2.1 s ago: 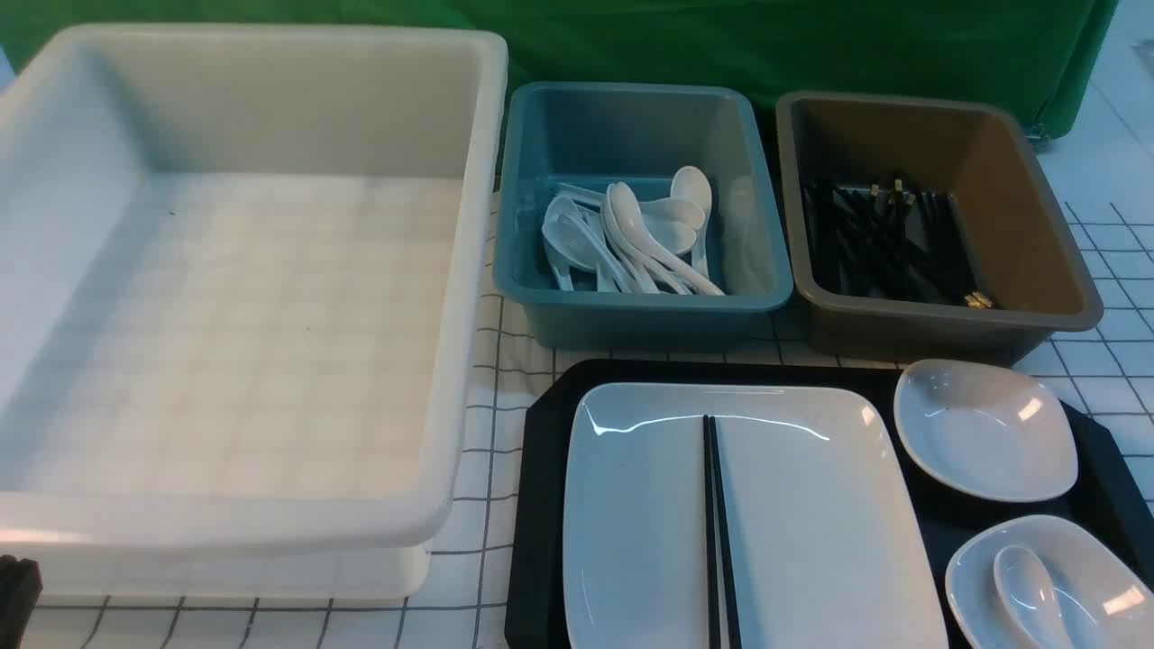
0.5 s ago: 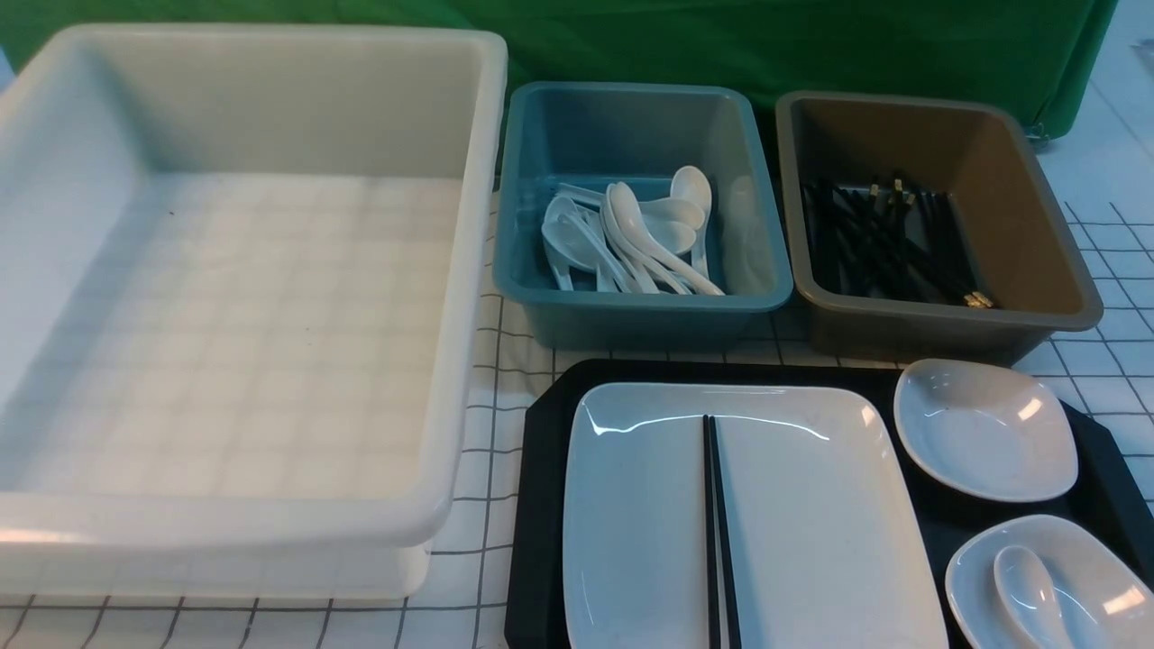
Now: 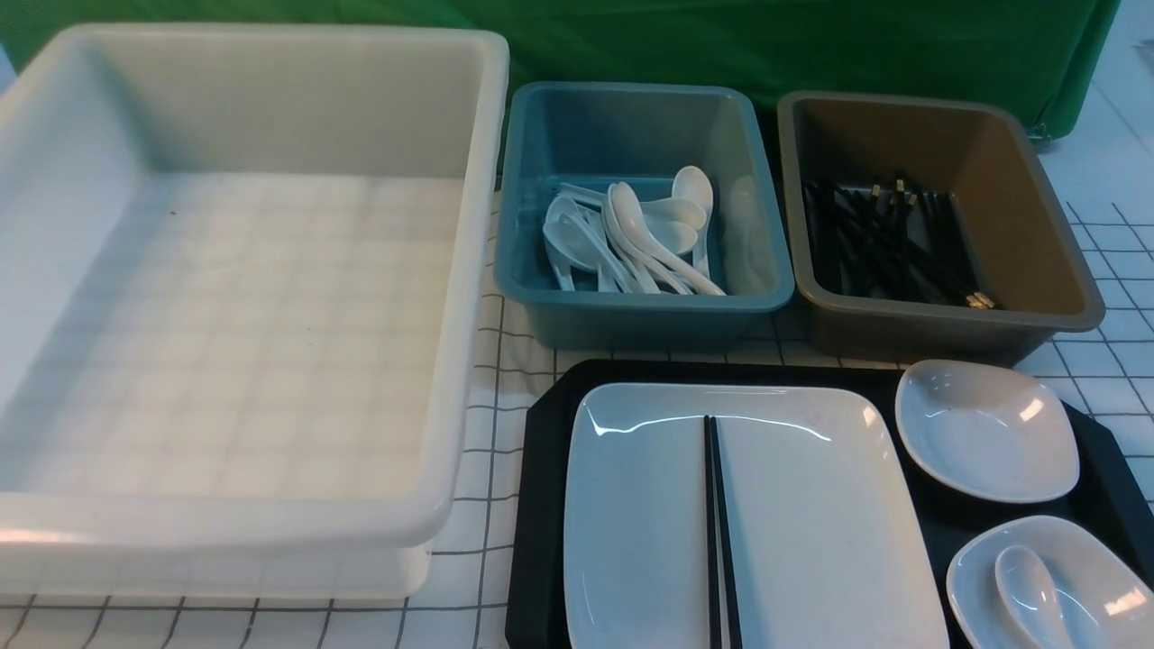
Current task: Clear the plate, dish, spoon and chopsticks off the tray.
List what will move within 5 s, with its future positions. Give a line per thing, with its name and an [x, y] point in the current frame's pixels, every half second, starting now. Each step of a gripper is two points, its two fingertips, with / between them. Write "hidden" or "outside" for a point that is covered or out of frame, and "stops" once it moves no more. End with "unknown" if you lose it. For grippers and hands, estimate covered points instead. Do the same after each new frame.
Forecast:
white soup spoon: [1035, 606] [1035, 606] [1035, 606] [1035, 606] [1029, 604] [993, 490] [875, 263] [747, 90] hidden hidden [622, 243]
robot's left gripper: outside [371, 376]/[371, 376] [745, 621]/[745, 621] [784, 636]/[784, 636] [778, 635]/[779, 636] [788, 585]/[789, 587] [622, 200]/[623, 200] [605, 183]/[607, 183] [720, 402]/[728, 405] [717, 573]/[790, 617] [701, 621]/outside
robot's right gripper: outside outside [1093, 601]/[1132, 586] [1044, 639]/[1109, 612] outside/[1083, 647] [1007, 621]/[1040, 613] [830, 221]/[856, 222] [672, 98]/[700, 107] [806, 74]/[824, 76] [1149, 250]/[1150, 250] outside

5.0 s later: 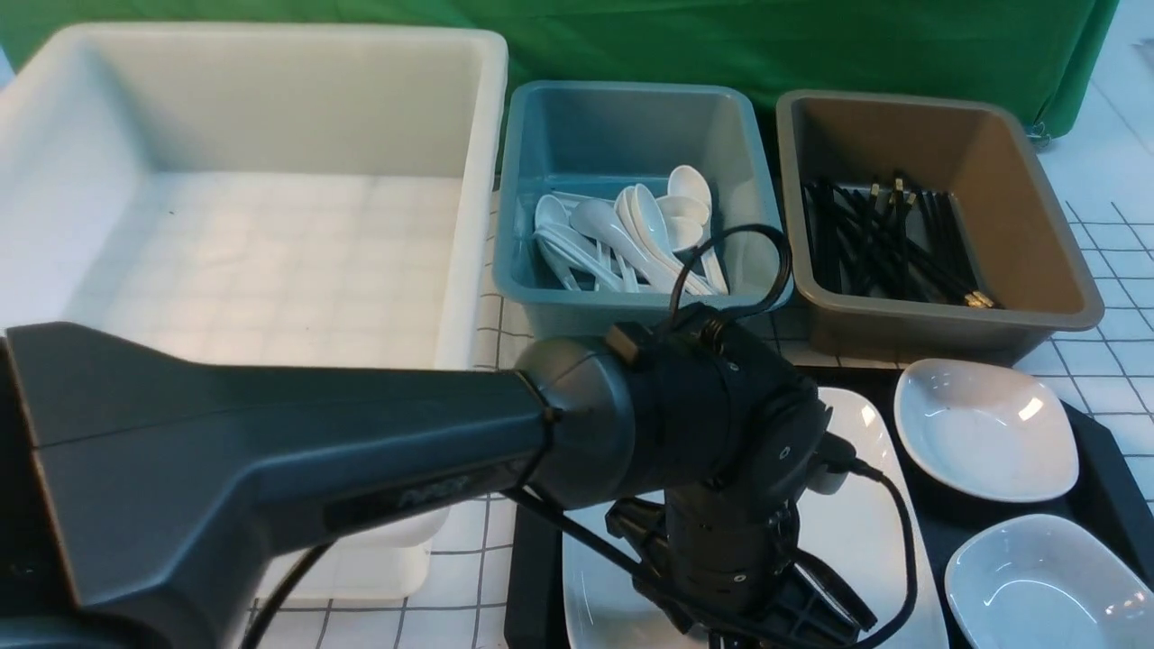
pair of black chopsticks: hidden hidden hidden [981, 92] [927, 119] [873, 146] hidden hidden hidden [878, 234] [878, 234]
robot's left gripper: [701, 621]/outside [715, 639]/[728, 647] [989, 220]/[1007, 226] [939, 130]/[953, 131] [865, 187]/[877, 188] [852, 228]/[869, 230] [838, 271]/[883, 280] [885, 295]/[886, 295] [778, 490]/[778, 490] [717, 618]/[719, 620] [741, 585]/[743, 587]
robot's right gripper: outside outside outside outside outside outside outside outside [1019, 634]/[1081, 581] outside outside

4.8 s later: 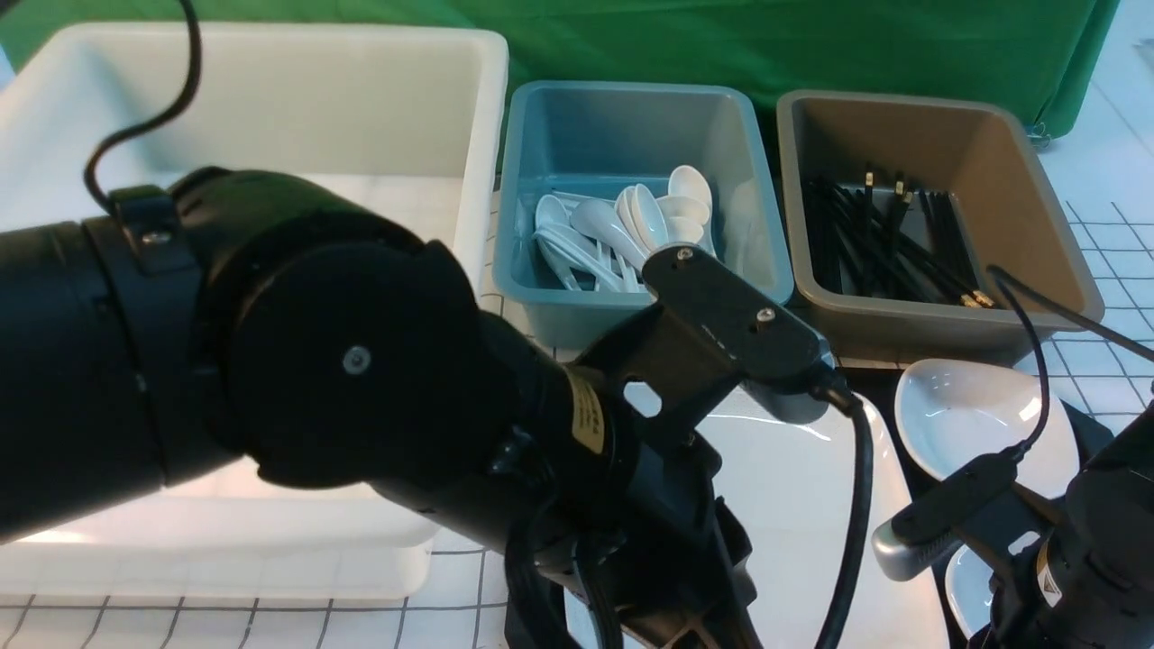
small white dish: [1053, 593] [1066, 564] [950, 407] [463, 209] [343, 337] [316, 420] [310, 431] stops
small white dish: [986, 429] [986, 429] [986, 429] [986, 429] hidden [986, 429] [986, 429] [986, 429] [986, 430] [1019, 439] [791, 385]
robot's left gripper: [737, 592]/[738, 594] [746, 573]/[747, 574] [640, 380]/[642, 381] [94, 130]/[96, 130] [72, 331]/[74, 330] [105, 376]/[107, 376] [357, 329]/[358, 329] [695, 520]/[696, 520] [672, 567]/[674, 568] [680, 531]/[682, 531] [563, 288]/[564, 289]
robot's right gripper: outside [1040, 647]/[1049, 640] [1036, 401]/[1043, 396] [492, 156]/[497, 150] [298, 352]/[303, 346] [321, 389]/[364, 341] [835, 171]/[847, 164] [965, 514]/[1022, 469] [960, 519]/[1010, 470] [975, 491]/[988, 478] [877, 267]/[881, 264]

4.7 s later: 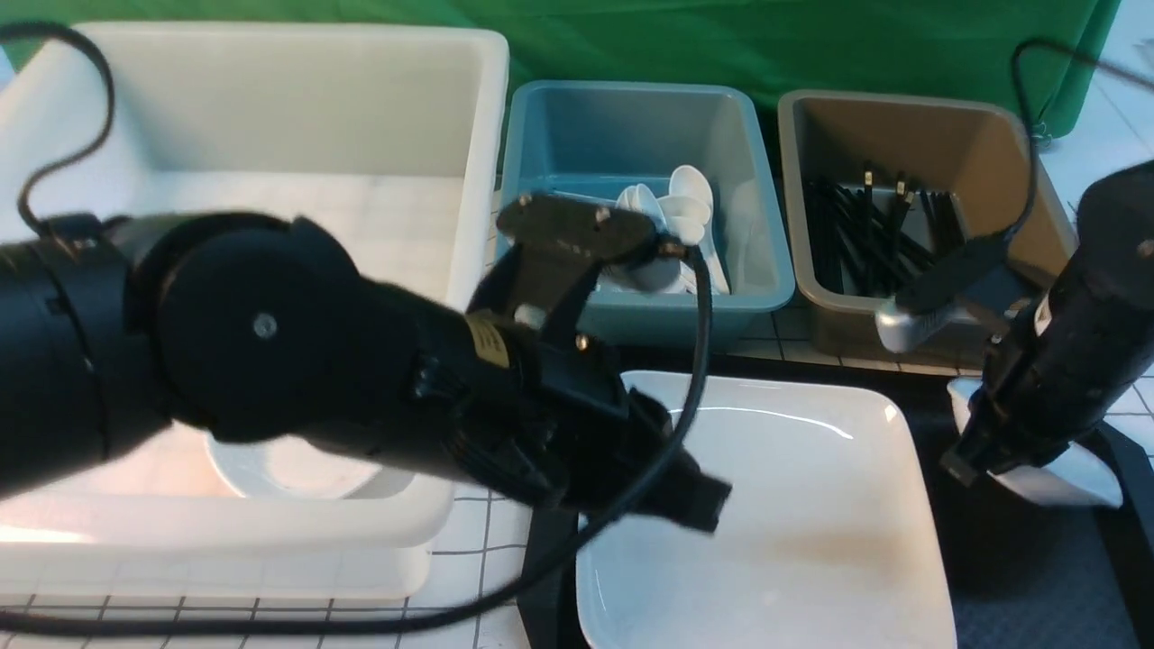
small white dish: [1035, 443] [628, 345] [304, 291] [310, 393] [309, 420] stops
large square white plate: [761, 521] [761, 521] [761, 521] [761, 521] [761, 521] [761, 521] [761, 521] [761, 521] [761, 521] [757, 521] [813, 386]
robot's left gripper: [684, 482]/[686, 483] [325, 179]/[326, 179] outside outside outside [256, 213]/[258, 213] [549, 420]/[550, 421] [591, 419]/[592, 420] [592, 420]/[593, 420] [577, 415]/[578, 416] [422, 246]/[423, 246]
robot's right gripper: [989, 460]/[994, 456] [653, 157]/[657, 153] [256, 330]/[260, 326] [257, 382]/[277, 359] [268, 311]/[314, 256] [883, 106]/[885, 105] [958, 417]/[1004, 411] [879, 422]/[929, 419] [843, 432]/[874, 428] [876, 405]/[888, 402] [945, 212]/[949, 210]

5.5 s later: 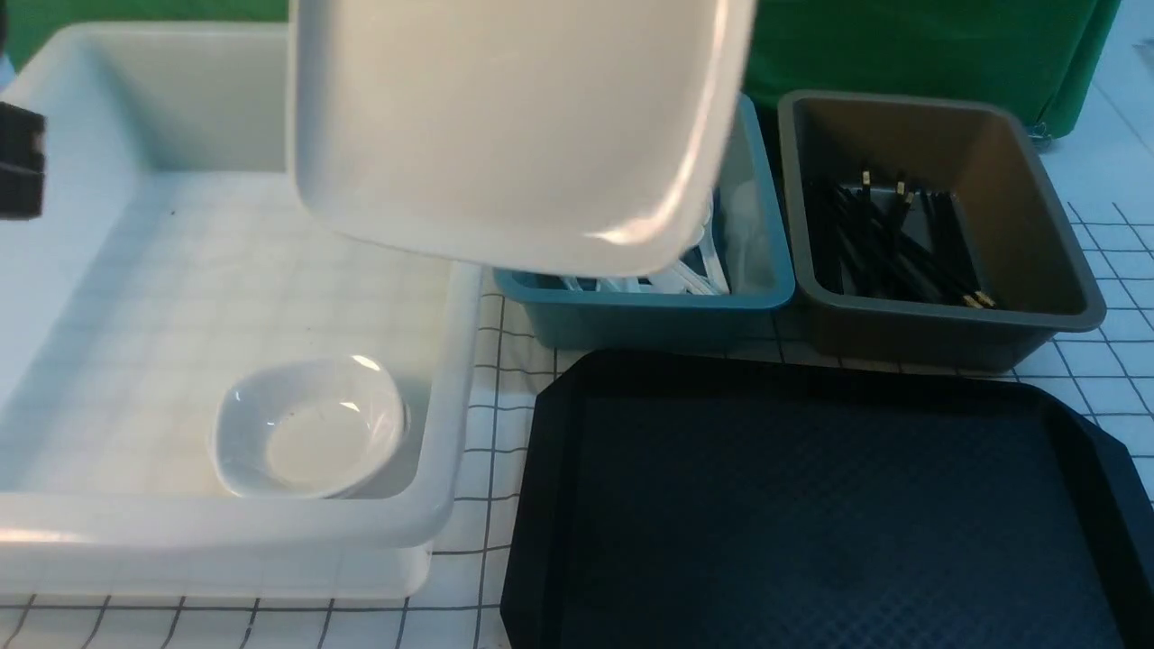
large square white plate: [519, 76] [279, 89] [270, 157] [288, 214] [290, 267] stops
robot's left gripper: [19, 183]/[21, 183] outside outside outside outside [191, 272]/[193, 272] [321, 245]/[322, 246] [244, 438]/[245, 439] [238, 397]/[239, 398] [234, 385]/[235, 386] [7, 511]/[10, 511]
robot's right gripper: outside outside [382, 44]/[387, 42] [377, 58]/[406, 42] [395, 81]/[405, 73] outside outside outside outside outside outside

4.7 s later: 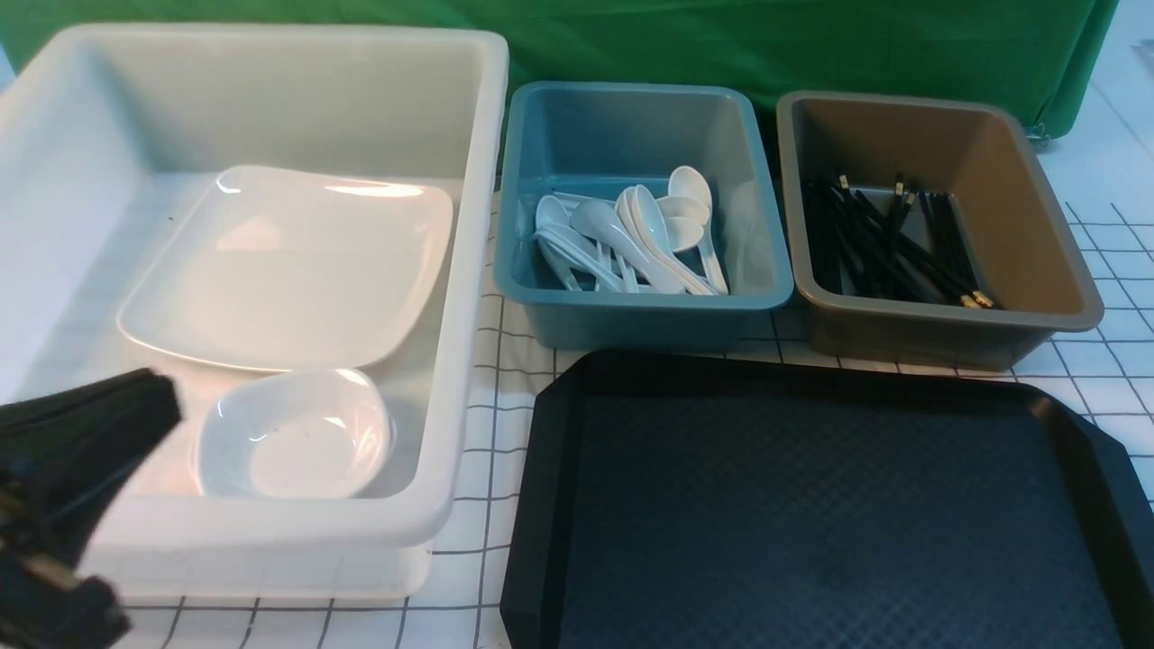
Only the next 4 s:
robot's left gripper: [170, 394]/[172, 394] outside [0, 574]/[3, 575] stops

